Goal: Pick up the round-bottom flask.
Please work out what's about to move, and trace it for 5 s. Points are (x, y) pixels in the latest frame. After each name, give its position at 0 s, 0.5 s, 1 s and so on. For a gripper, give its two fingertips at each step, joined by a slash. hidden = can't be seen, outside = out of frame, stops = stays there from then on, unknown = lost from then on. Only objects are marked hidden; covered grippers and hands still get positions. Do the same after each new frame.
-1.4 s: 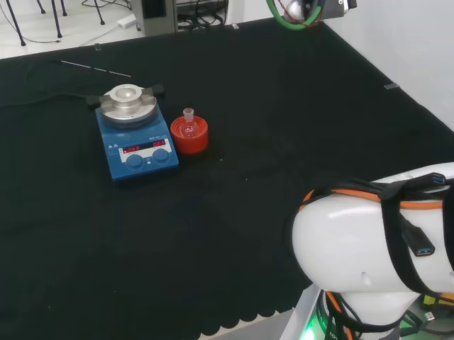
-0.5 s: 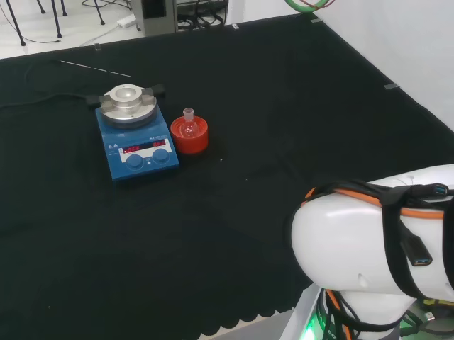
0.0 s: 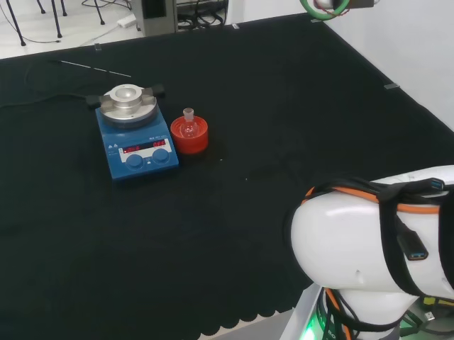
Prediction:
white two-finger gripper: outside outside outside (229, 22)/(237, 1) (221, 34)/(230, 7) (218, 48)/(226, 21) (210, 76)/(217, 50) (204, 96)/(211, 73) (201, 106)/(209, 85) (199, 113)/(207, 94) (192, 119)/(200, 98)

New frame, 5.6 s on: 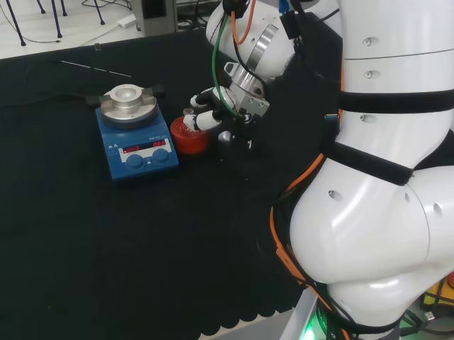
white two-finger gripper: (184, 121)/(192, 102) (183, 121)/(190, 104) (181, 121)/(188, 106) (180, 120)/(187, 108) (181, 120)/(187, 109) (182, 119)/(187, 110) (184, 117)/(188, 109) (179, 115)/(184, 106) (179, 115)/(187, 93) (177, 120)/(184, 98) (176, 121)/(182, 104)

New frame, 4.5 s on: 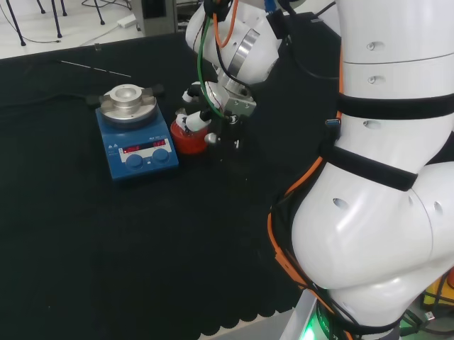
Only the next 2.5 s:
round-bottom glass flask: (187, 125) (186, 125) (186, 125) (186, 125) (185, 120) (184, 115)
white two-finger gripper: (177, 120)/(184, 98) (176, 121)/(182, 104) (174, 122)/(179, 110) (173, 122)/(177, 112) (172, 117)/(177, 108) (172, 112)/(177, 103)

